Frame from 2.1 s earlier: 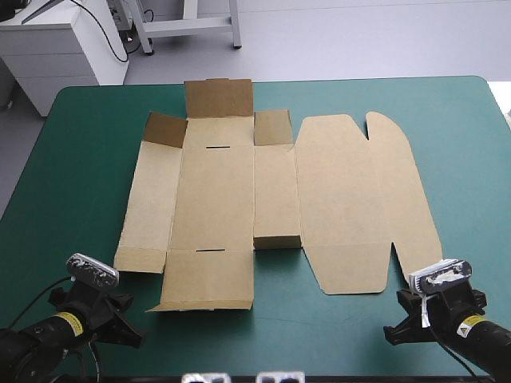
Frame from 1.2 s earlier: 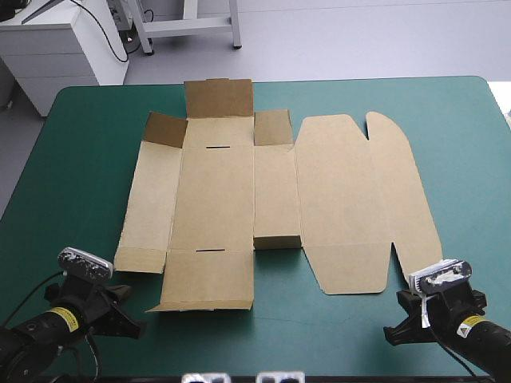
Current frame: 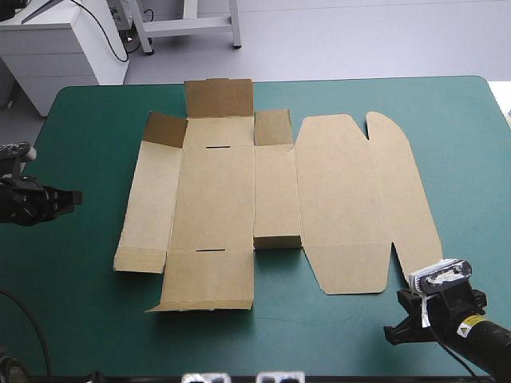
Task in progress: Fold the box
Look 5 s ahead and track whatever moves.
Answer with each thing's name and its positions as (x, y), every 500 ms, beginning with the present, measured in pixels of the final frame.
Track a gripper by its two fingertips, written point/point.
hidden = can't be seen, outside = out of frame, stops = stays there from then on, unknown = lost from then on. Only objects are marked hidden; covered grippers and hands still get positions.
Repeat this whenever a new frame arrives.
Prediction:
brown cardboard box: (276, 199) (276, 199) (276, 199) (278, 199) (283, 197) (305, 182) (330, 164) (311, 225) (299, 248) (295, 257) (291, 259)
left gripper: (70, 203)/(72, 210) (101, 208)/(93, 217) (131, 212)/(114, 224) (153, 216)/(138, 226) (162, 210)/(156, 214) (182, 168)/(178, 171) (205, 121)/(201, 122) (241, 136)/(238, 133) (254, 147)/(253, 142) (251, 156)/(251, 149) (249, 158)/(250, 151)
right gripper: (398, 297)/(402, 292) (398, 296)/(402, 291) (398, 295)/(402, 290) (398, 295)/(402, 290) (398, 296)/(402, 291) (398, 296)/(402, 291) (398, 296)/(402, 291) (399, 295)/(403, 290) (401, 284)/(405, 279) (402, 266)/(406, 261) (404, 203)/(408, 198)

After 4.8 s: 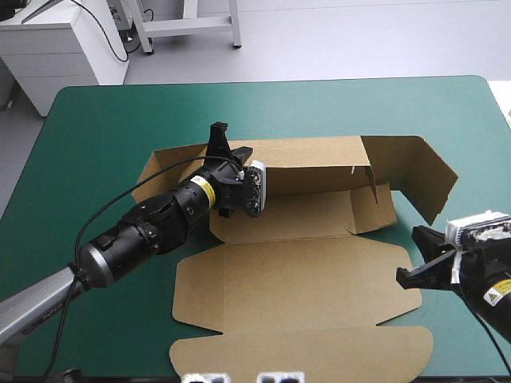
brown cardboard box: (292, 259) (289, 261) (287, 262) (284, 263) (272, 262) (256, 259) (243, 255) (235, 253) (231, 251) (228, 248) (225, 242)
left gripper: (251, 156)/(252, 150) (247, 160)/(248, 153) (245, 162)/(246, 156) (245, 163)/(245, 156) (240, 161)/(240, 154) (232, 155)/(233, 149) (228, 153)/(229, 146) (223, 150)/(225, 144) (219, 147)/(220, 141) (208, 144)/(209, 138) (196, 142)/(195, 135)
right gripper: (413, 233)/(417, 227) (393, 163)/(396, 158) (377, 124)/(380, 120) (372, 140)/(375, 137) (378, 160)/(381, 157) (377, 171)/(379, 166) (356, 180)/(358, 176) (340, 185)/(342, 180) (327, 187)/(329, 182) (315, 184)/(317, 178) (305, 178)/(308, 172)

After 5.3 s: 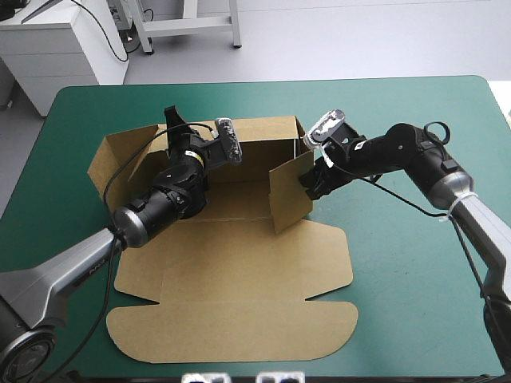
brown cardboard box: (225, 240) (227, 239) (241, 236) (251, 235) (260, 237) (272, 242) (272, 242) (275, 245) (290, 254) (309, 264) (306, 263)
left gripper: (196, 140)/(196, 133) (197, 138)/(196, 132) (205, 137)/(204, 131) (214, 146)/(208, 132) (228, 173)/(210, 135) (240, 197)/(213, 142) (215, 193)/(190, 142) (133, 159)/(112, 135) (79, 156)/(66, 149) (70, 175)/(66, 171) (71, 175)/(67, 171)
right gripper: (299, 180)/(303, 175) (286, 179)/(307, 172) (294, 166)/(309, 164) (301, 157)/(310, 158) (304, 156)/(311, 158) (304, 158)/(311, 160) (304, 158)/(311, 160) (306, 161)/(313, 162) (321, 164)/(328, 165) (340, 167)/(347, 166) (335, 169)/(343, 167)

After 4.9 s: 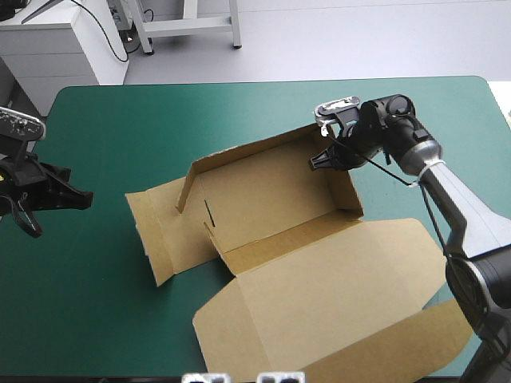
brown cardboard box: (307, 263) (299, 263) (290, 263) (291, 255) (299, 240) (307, 227) (316, 221) (326, 214) (330, 208) (323, 202) (317, 195)
left gripper: (70, 176)/(66, 171) (72, 175)/(68, 170) (74, 174)/(70, 169) (70, 179)/(66, 175) (62, 188)/(58, 184) (63, 195)/(60, 191) (111, 189)/(108, 185) (159, 184)/(157, 180) (190, 177)/(188, 173) (195, 166)/(193, 161) (200, 155)/(198, 150)
right gripper: (335, 168)/(343, 166) (333, 177)/(343, 175) (331, 187)/(344, 183) (336, 180)/(349, 176) (346, 162)/(356, 158) (356, 145)/(364, 143) (364, 140)/(372, 138) (372, 135)/(380, 132) (374, 130)/(382, 128) (367, 126)/(375, 124) (359, 121)/(367, 120)

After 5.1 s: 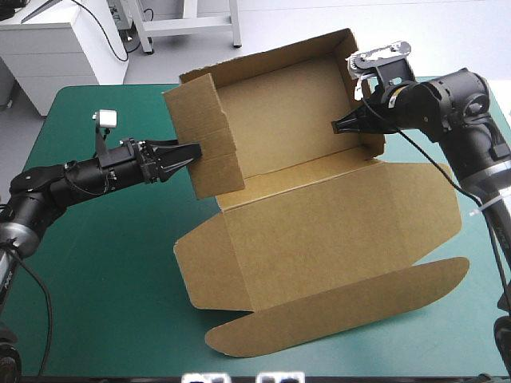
brown cardboard box: (315, 194) (302, 193) (289, 192) (276, 191) (262, 185) (260, 183) (261, 181) (261, 185) (257, 184) (265, 190) (269, 226)
left gripper: (201, 152)/(200, 148) (200, 146)/(199, 139) (200, 139)/(198, 131) (199, 132)/(197, 123) (203, 139)/(197, 116) (193, 134)/(186, 123) (188, 130)/(179, 128) (201, 129)/(188, 115) (197, 126)/(173, 117) (184, 132)/(176, 131) (197, 159)/(189, 158)
right gripper: (358, 120)/(366, 119) (347, 121)/(355, 120) (337, 122)/(344, 120) (327, 122)/(334, 121) (319, 120)/(327, 119) (320, 119)/(327, 118) (322, 118)/(329, 117) (319, 120)/(327, 119) (316, 120)/(323, 119) (323, 125)/(331, 124) (326, 158)/(333, 157)

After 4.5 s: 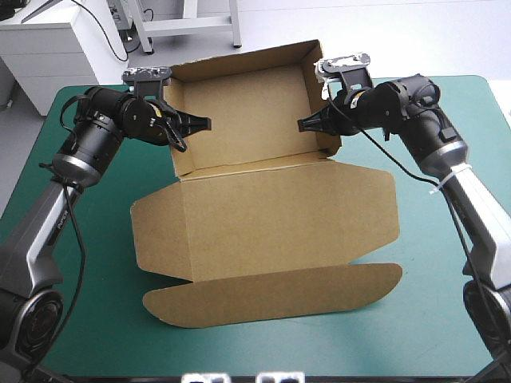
brown cardboard box: (265, 190) (269, 225) (271, 250) (270, 247) (268, 243) (268, 243) (268, 243) (268, 243) (282, 243) (336, 230) (397, 196)
left gripper: (184, 132)/(176, 131) (197, 159)/(189, 158) (207, 177)/(198, 176) (217, 171)/(198, 169) (226, 151)/(191, 144) (164, 129)/(142, 126) (132, 216)/(118, 211) (110, 287)/(102, 280) (110, 293)/(104, 287) (111, 287)/(105, 281) (112, 285)/(105, 280)
right gripper: (323, 124)/(331, 124) (326, 158)/(333, 156) (328, 180)/(335, 179) (323, 181)/(341, 177) (323, 165)/(359, 159) (333, 156)/(364, 150) (323, 168)/(357, 162) (319, 177)/(347, 173) (331, 174)/(340, 172) (376, 155)/(384, 153) (456, 129)/(464, 128)

